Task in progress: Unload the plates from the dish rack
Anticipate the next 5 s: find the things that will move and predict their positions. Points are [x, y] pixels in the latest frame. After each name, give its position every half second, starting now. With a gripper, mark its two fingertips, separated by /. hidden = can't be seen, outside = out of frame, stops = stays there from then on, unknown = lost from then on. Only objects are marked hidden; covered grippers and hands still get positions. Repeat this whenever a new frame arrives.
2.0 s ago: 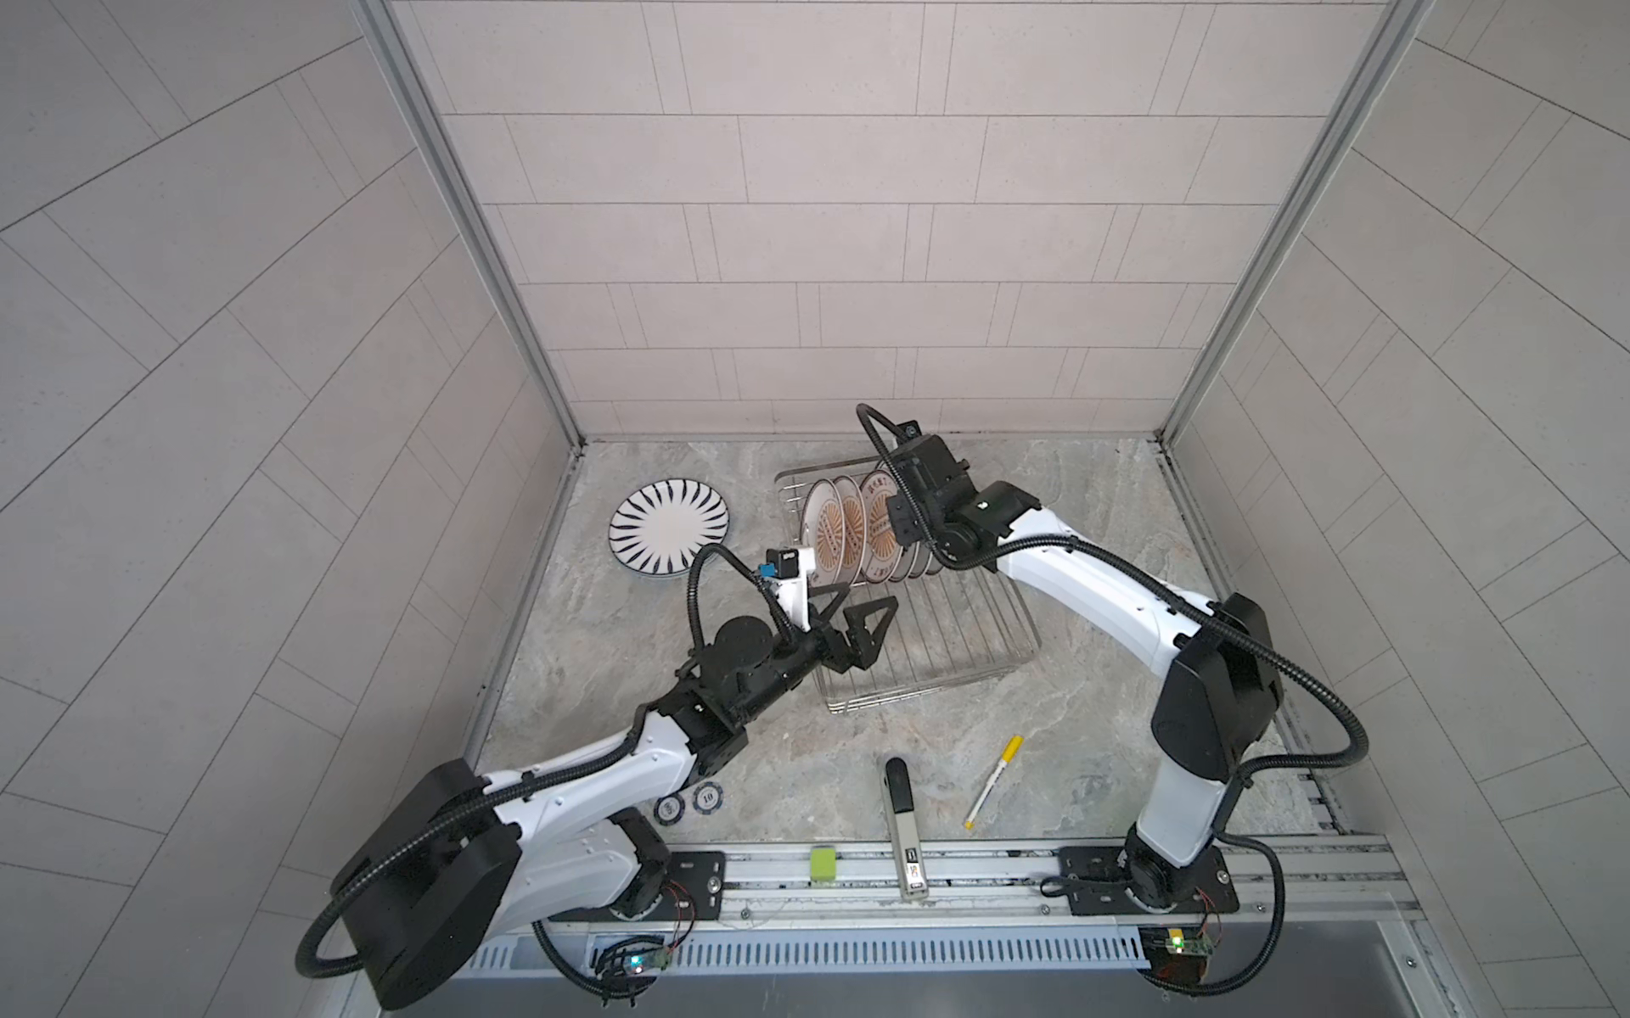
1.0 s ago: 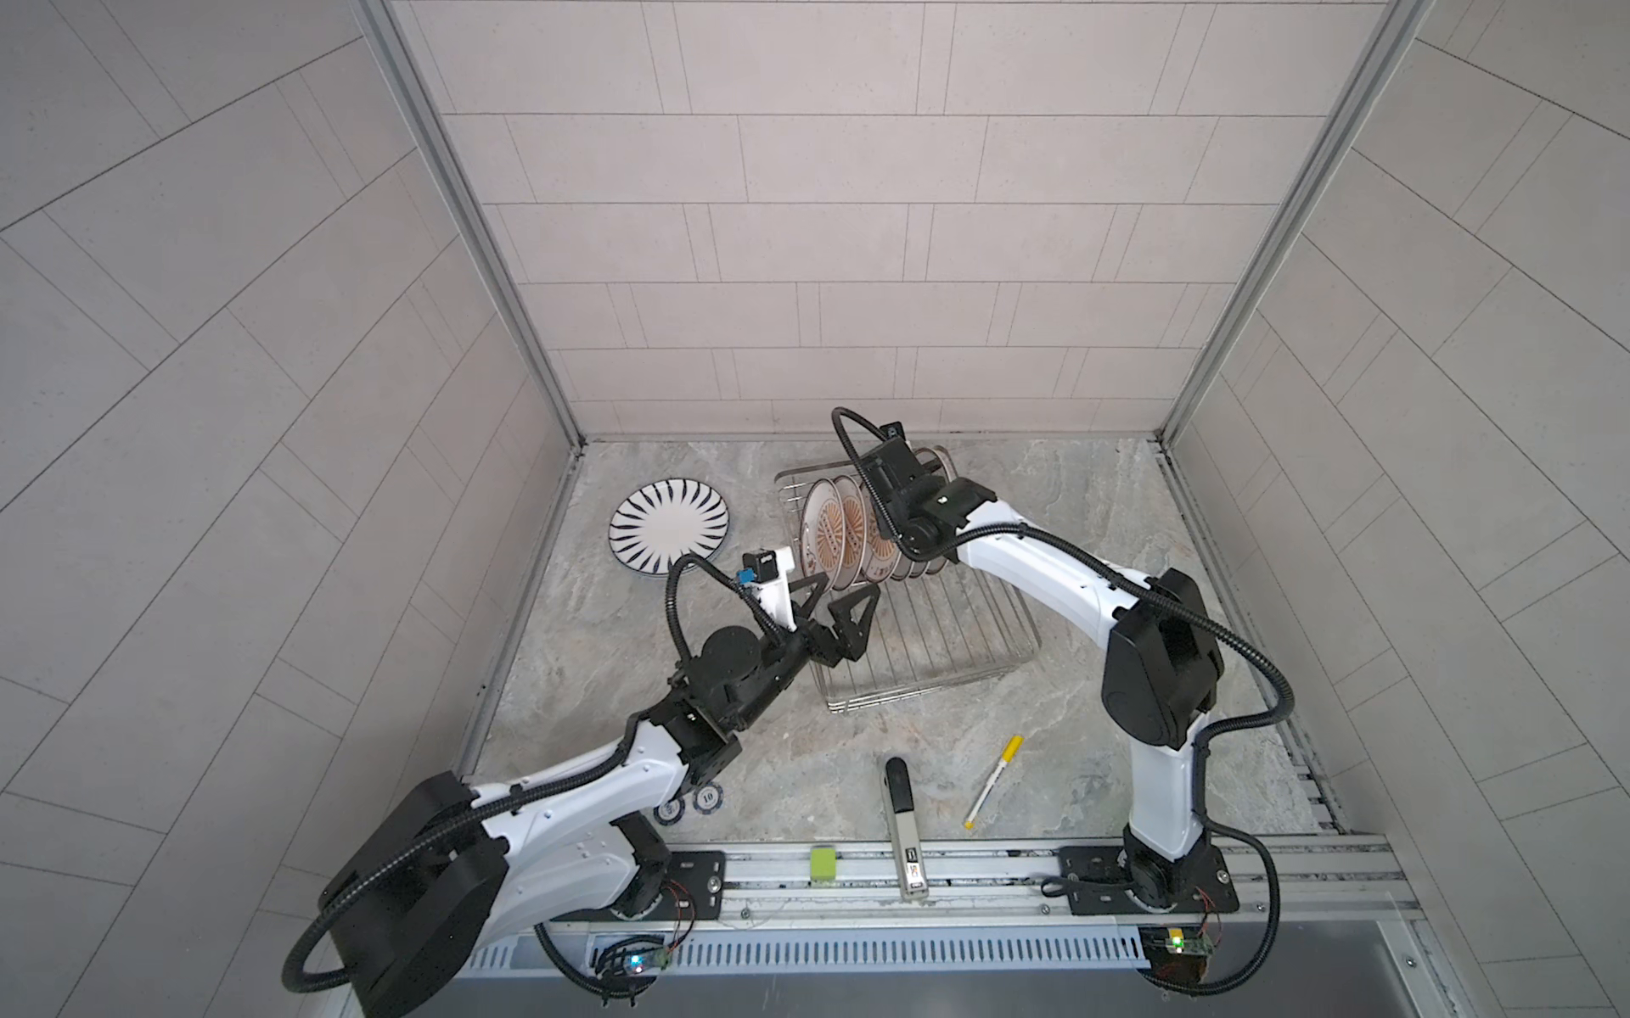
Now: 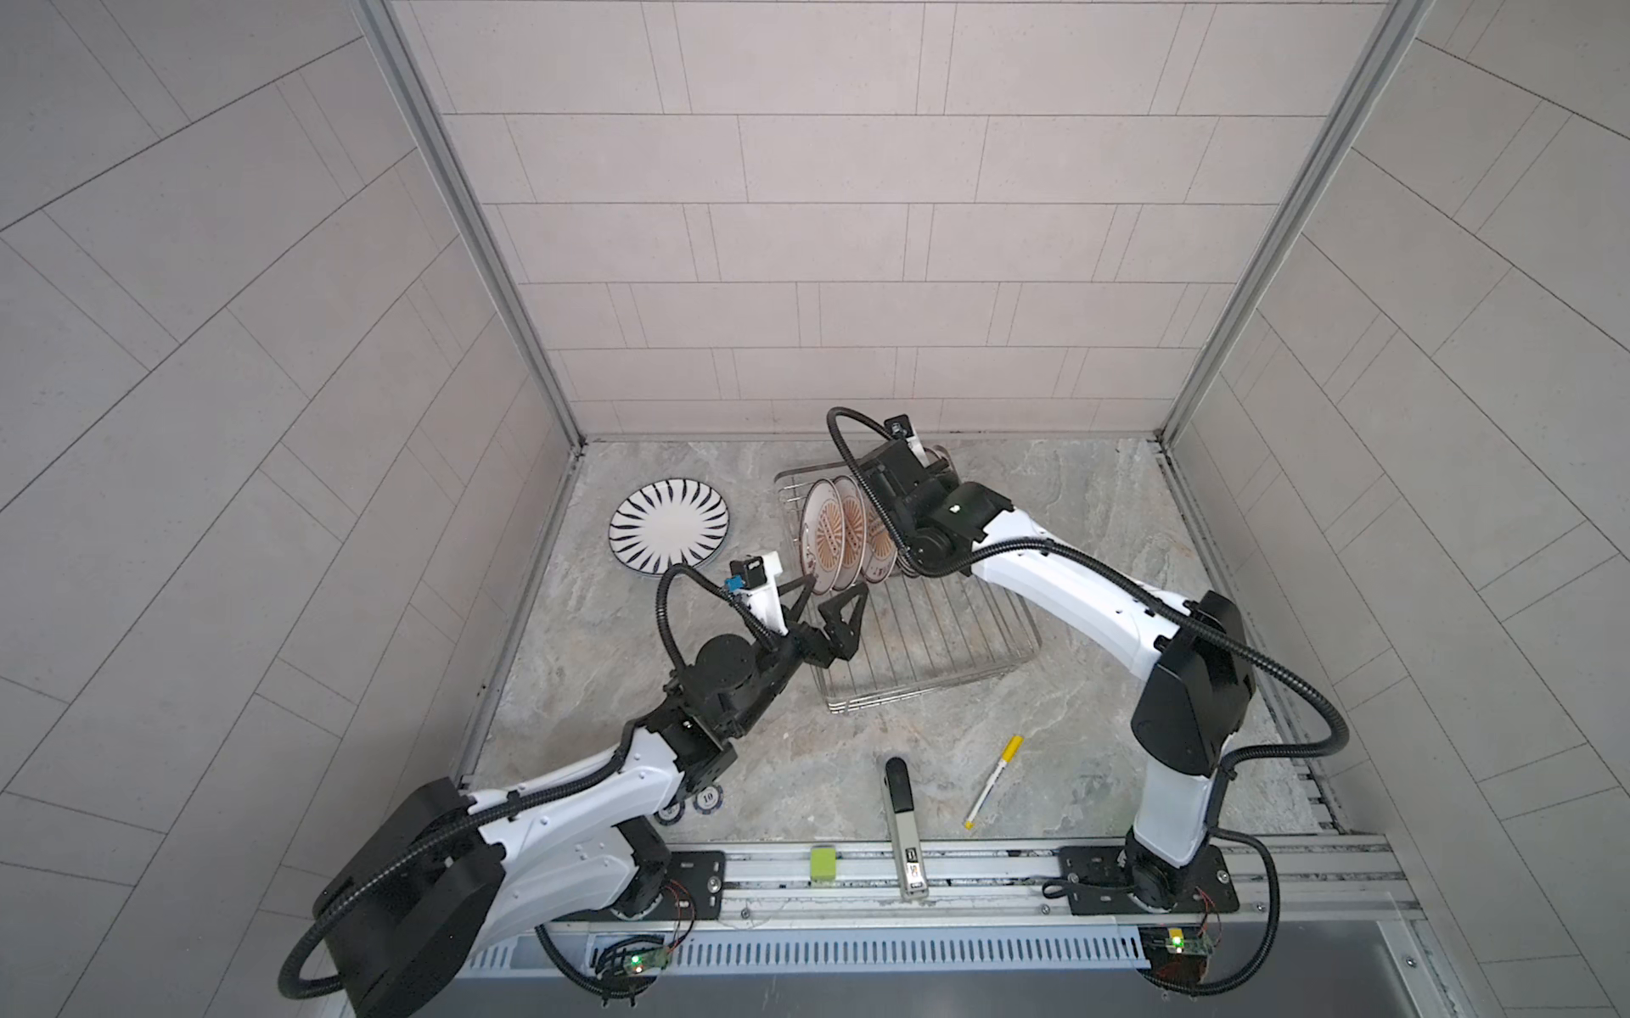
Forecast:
white plate with red characters: [904, 512] [925, 505] [954, 528] [923, 555] [910, 560] [909, 560] [906, 563] [892, 557] [823, 529] [737, 538] [700, 580]
robot's left gripper: [817, 576]/[865, 584] [815, 576]/[864, 584] [817, 570]/[869, 581] [830, 573]/[880, 588] [854, 571]/[871, 574] [847, 570]/[850, 570] [848, 572]/[849, 572] [834, 568]/[836, 568] [766, 548]/[767, 547] [692, 578]/[692, 577] [659, 628]/[659, 625]
robot's right gripper: [920, 487]/[924, 486] [943, 485]/[947, 484] [992, 518]/[996, 517] [976, 540]/[979, 540] [960, 539]/[961, 539] [959, 541]/[961, 541] [946, 552]/[959, 549] [940, 550]/[985, 543] [919, 564]/[970, 546] [846, 593]/[900, 557] [776, 619]/[827, 575]

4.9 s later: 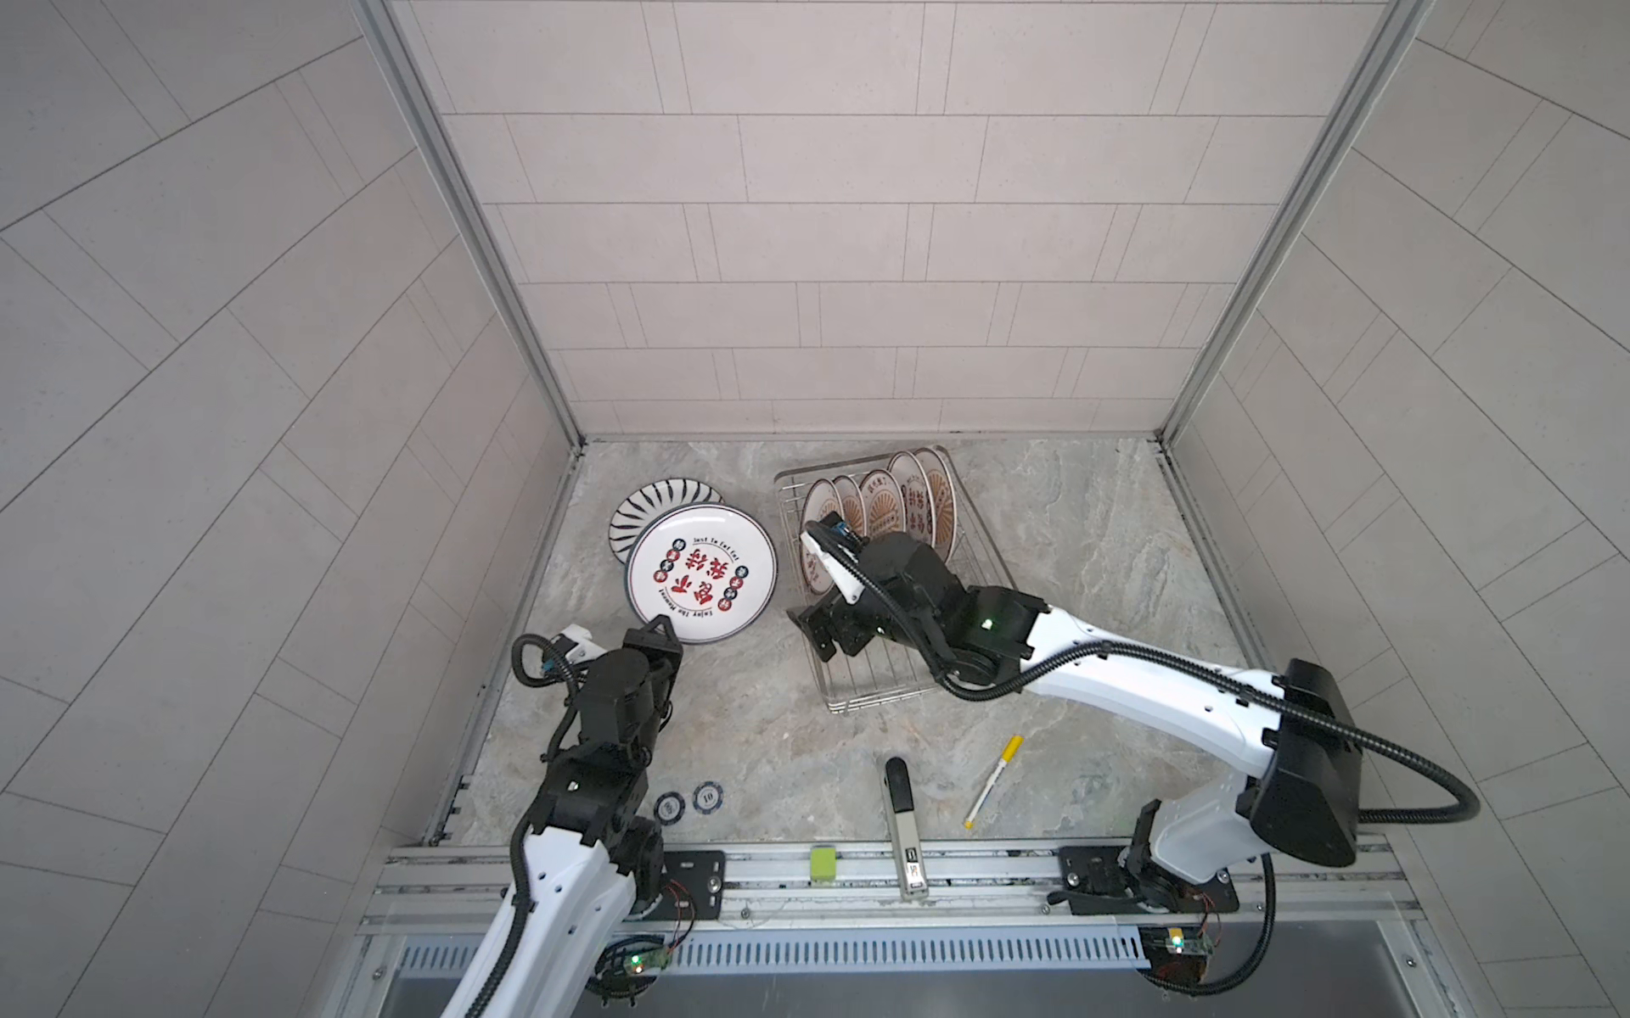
white plate with red characters: [700, 573] [698, 608] [691, 617] stops
robot's left gripper: [663, 619]/[664, 617] [663, 651]/[664, 649] [663, 659]/[664, 657] [657, 671]/[658, 668] [657, 674]/[659, 661] [651, 686]/[658, 654] [626, 700]/[639, 640] [632, 658]/[664, 610] [745, 607]/[787, 605] [838, 590]/[882, 610] [838, 579]/[883, 596]
robot's right gripper: [787, 614]/[839, 571] [752, 633]/[802, 585] [744, 644]/[794, 595] [742, 657]/[790, 607] [742, 656]/[790, 607] [748, 662]/[795, 613] [750, 653]/[799, 603] [789, 621]/[846, 580] [876, 553]/[935, 534] [900, 510]/[936, 505] [913, 508]/[934, 505]

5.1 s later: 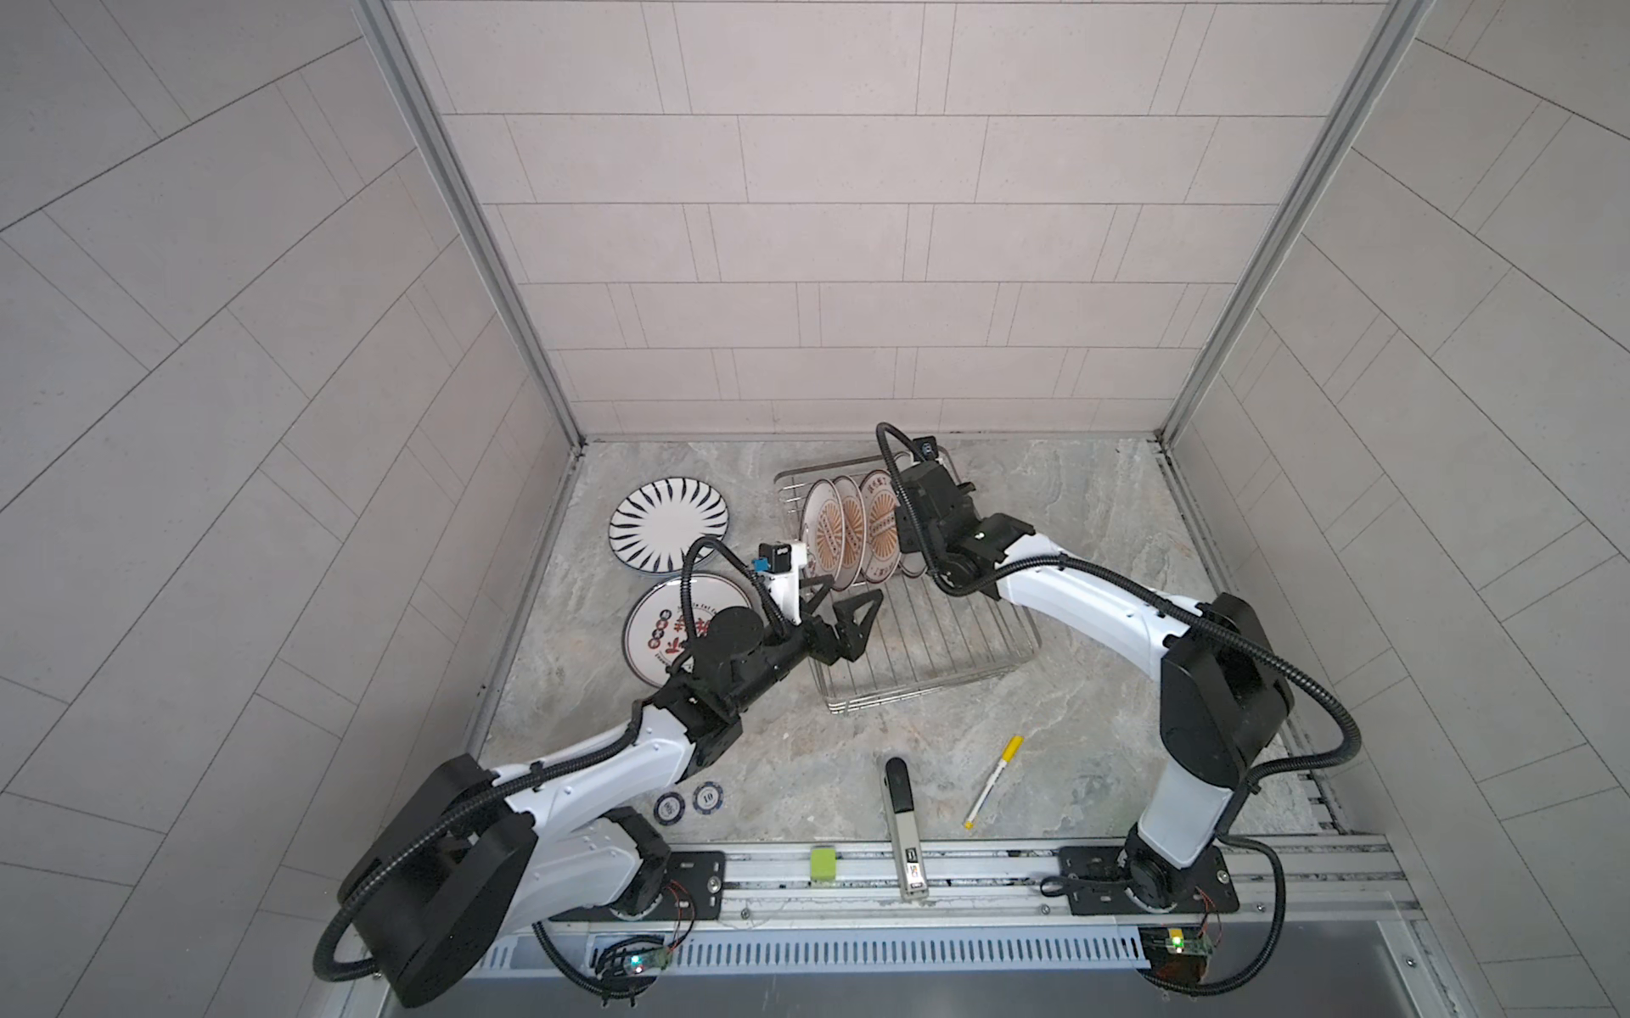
white plate with red characters: [912, 514] hidden [912, 514] [917, 491] [950, 520] [950, 546] [922, 568] [909, 580] [903, 584] [876, 578] [834, 571]
robot's left gripper: [837, 577]/[883, 593] [826, 576]/[874, 589] [824, 578]/[870, 589] [823, 579]/[869, 591] [824, 579]/[869, 591] [831, 582]/[874, 596] [842, 587]/[873, 600] [855, 587]/[865, 591] [847, 585]/[848, 586] [846, 590]/[847, 590] [806, 576]/[807, 576]
robot's right gripper: [914, 506]/[933, 504] [927, 507]/[932, 507] [926, 507]/[930, 506] [949, 491]/[952, 491] [988, 520]/[992, 519] [1004, 550]/[1007, 550] [968, 562]/[970, 561] [960, 574]/[961, 573] [957, 572]/[959, 570] [942, 580]/[967, 565] [939, 576]/[985, 559]

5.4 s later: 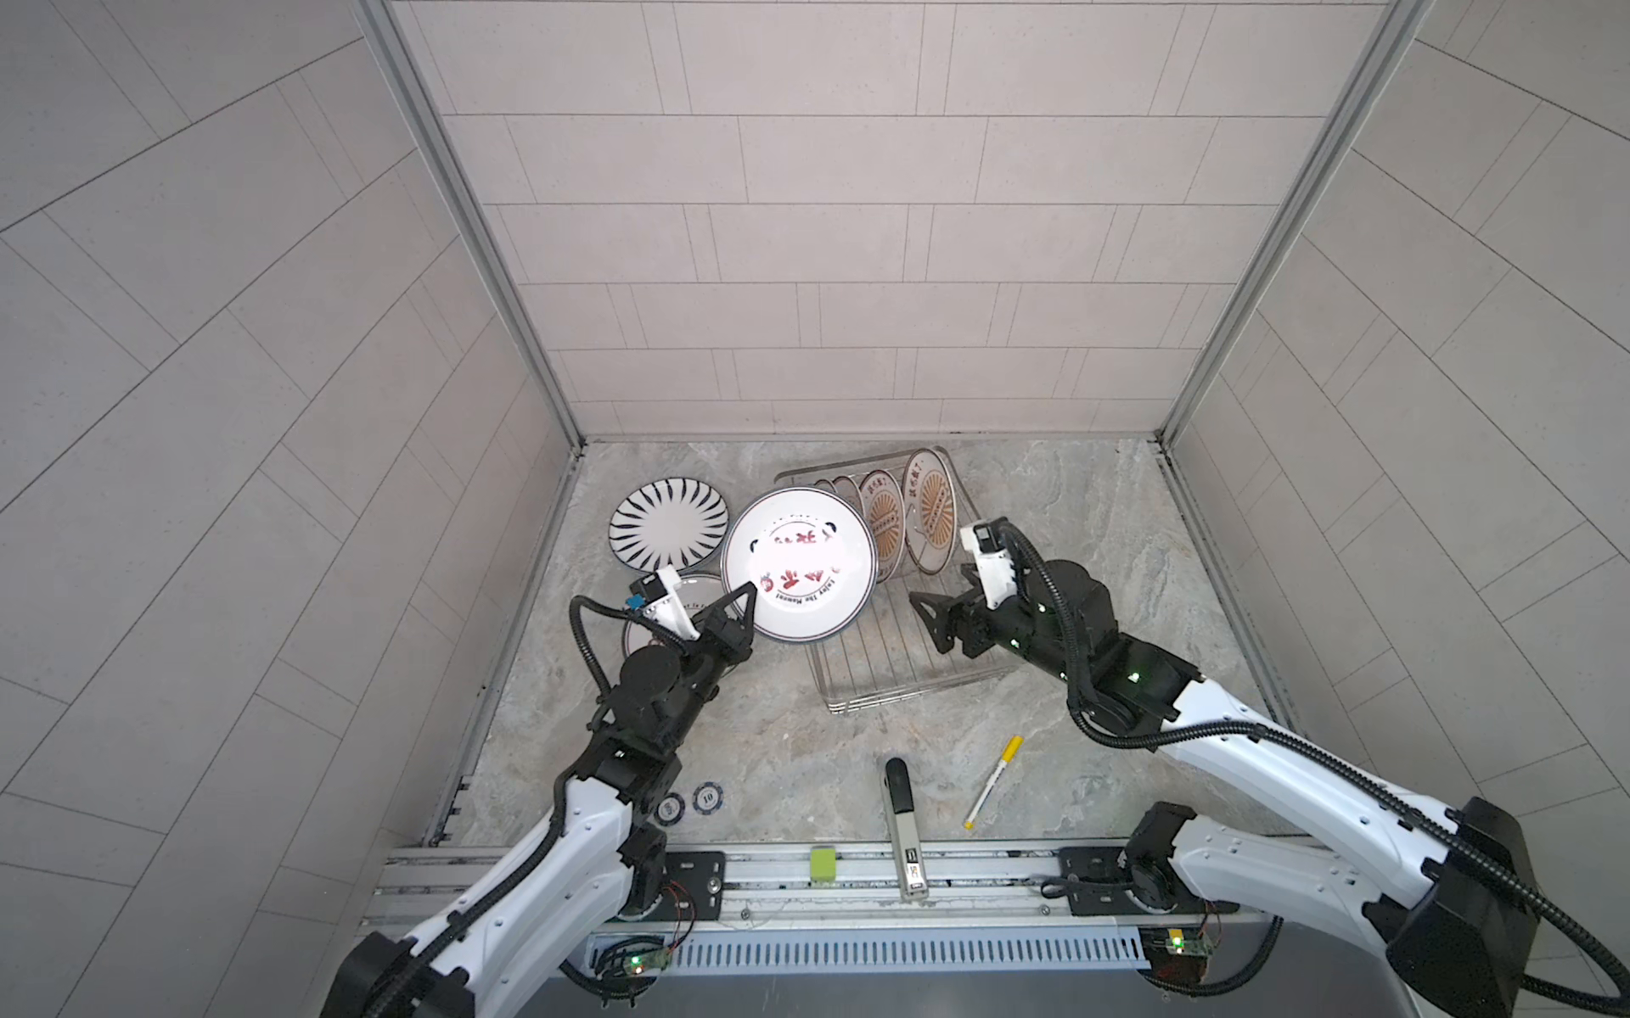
white plate with red characters: [800, 565] [744, 568] [695, 597] [680, 624] [676, 629] [678, 636] stops
robot's left gripper: [753, 584]/[755, 584] [708, 599]/[709, 598] [664, 636]/[665, 634] [655, 666]/[655, 664] [653, 672]/[654, 669] [657, 674]/[657, 672] [659, 673]/[660, 668] [663, 676]/[665, 662] [663, 676]/[668, 653] [656, 676]/[663, 640] [645, 680]/[657, 635]
robot's right gripper: [909, 596]/[957, 573] [839, 617]/[891, 579] [778, 632]/[831, 589] [747, 633]/[800, 593] [722, 648]/[772, 608] [725, 653]/[775, 612] [731, 654]/[780, 613] stops

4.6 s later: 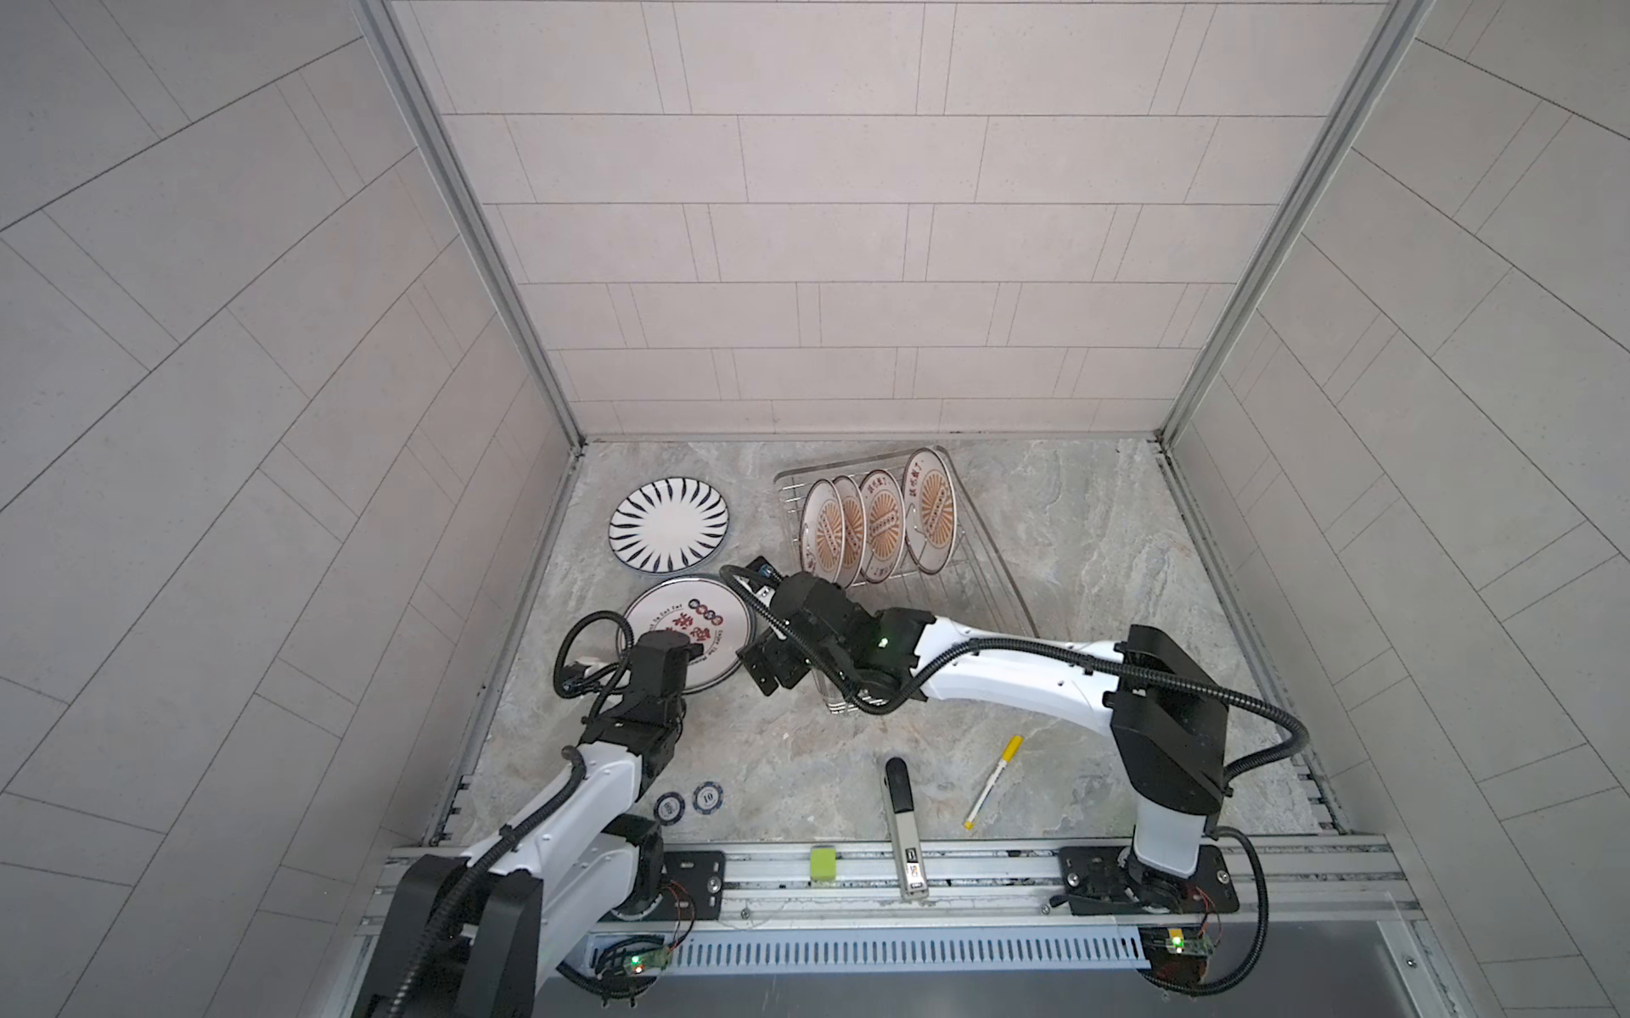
robot's left gripper: [654, 677]/[661, 638] [643, 681]/[656, 636] [640, 688]/[656, 640] [638, 682]/[657, 625] [668, 630]/[693, 589] [755, 595]/[794, 584] [838, 558]/[881, 570] [856, 556]/[900, 570] [851, 553]/[896, 567] [836, 561]/[883, 574] [822, 561]/[871, 574]
robot's right gripper: [737, 655]/[785, 614] [738, 654]/[787, 613] [740, 654]/[788, 613] [749, 642]/[799, 600] [820, 600]/[881, 561] [907, 546]/[974, 526] [948, 507]/[1010, 502] [931, 491]/[956, 487] [944, 493]/[953, 491] [947, 491]/[950, 490] [965, 481]/[969, 481]

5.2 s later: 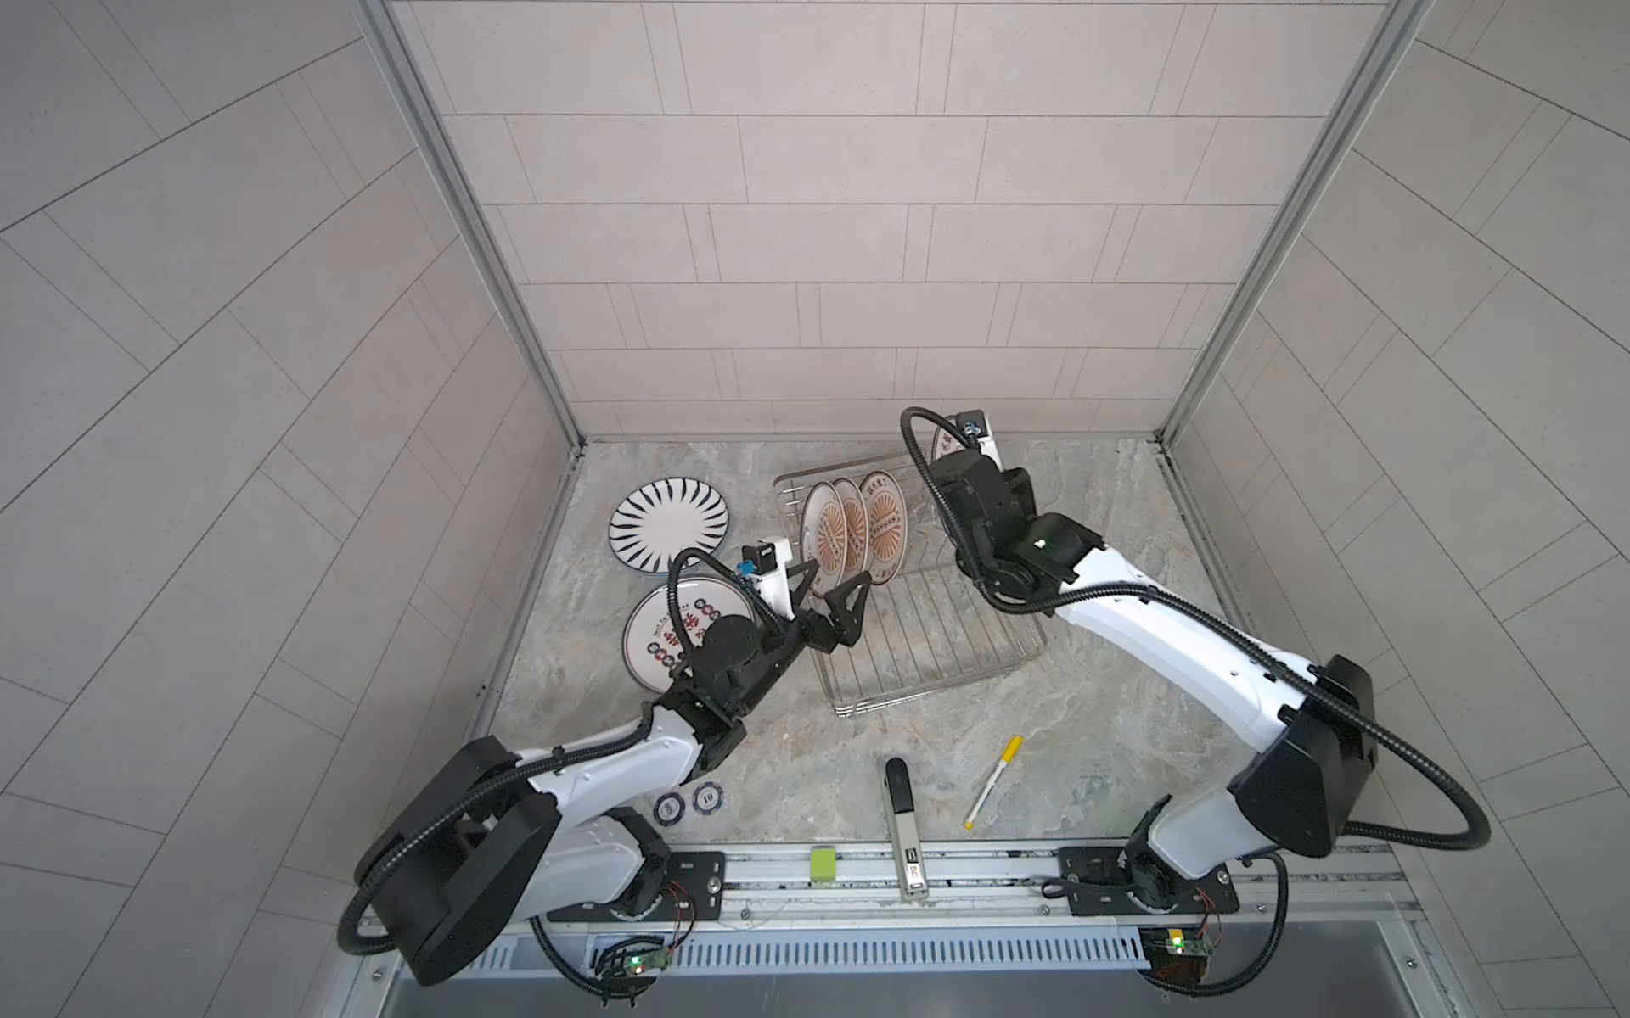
large plate with orange sunburst: [960, 486] [948, 531] [904, 567] [874, 583] [860, 586] [850, 577] [828, 562] [789, 558] [731, 564] [699, 590] [683, 621]
robot's left gripper: [821, 560]/[870, 574] [802, 554]/[851, 572] [804, 576]/[850, 596] [798, 587]/[820, 593] [811, 585]/[812, 585] [804, 586]/[806, 585] [784, 577]/[785, 576] [748, 575]/[748, 574] [692, 598]/[692, 596] [659, 631]/[659, 629] [657, 661]/[658, 659]
robot's right gripper: [987, 472]/[990, 472] [1000, 514]/[1004, 514] [947, 556]/[949, 555] [918, 558]/[920, 557] [913, 555]/[914, 553] [881, 570]/[909, 554] [914, 543]/[965, 529] [884, 564]/[934, 541] [808, 602]/[854, 565] [762, 610]/[805, 567] [742, 635]/[779, 592]

